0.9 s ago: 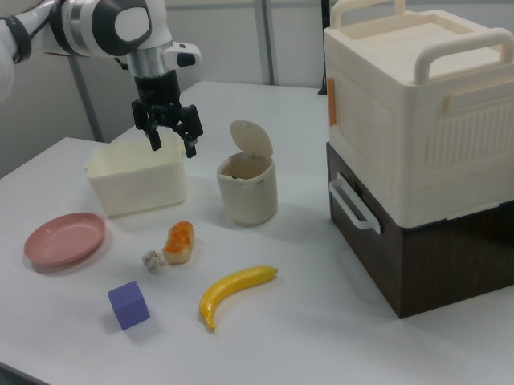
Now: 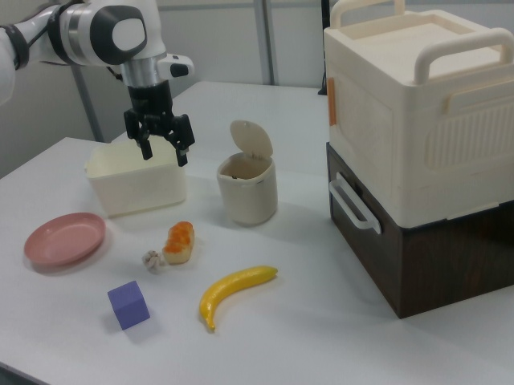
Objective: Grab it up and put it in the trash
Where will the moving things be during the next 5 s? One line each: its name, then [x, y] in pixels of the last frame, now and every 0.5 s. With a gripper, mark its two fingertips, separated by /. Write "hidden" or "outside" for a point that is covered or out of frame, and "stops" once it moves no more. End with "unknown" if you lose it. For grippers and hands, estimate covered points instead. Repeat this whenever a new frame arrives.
crumpled paper ball: [153, 260] [153, 260] [152, 260] [149, 261] [151, 249] [173, 201] [194, 153] hidden hidden hidden hidden
toy bread roll: [179, 243] [179, 243] [178, 243] [171, 242] [167, 241] [174, 242] [181, 243] stops
gripper: [182, 165]/[150, 160] [176, 197]/[144, 192] [163, 245]/[137, 236] [156, 257]/[133, 248] [148, 260]/[143, 257] [151, 213]/[149, 212] [192, 151]/[190, 150] [243, 163]/[232, 156] [240, 165]/[216, 151] [168, 163]/[143, 153] unknown

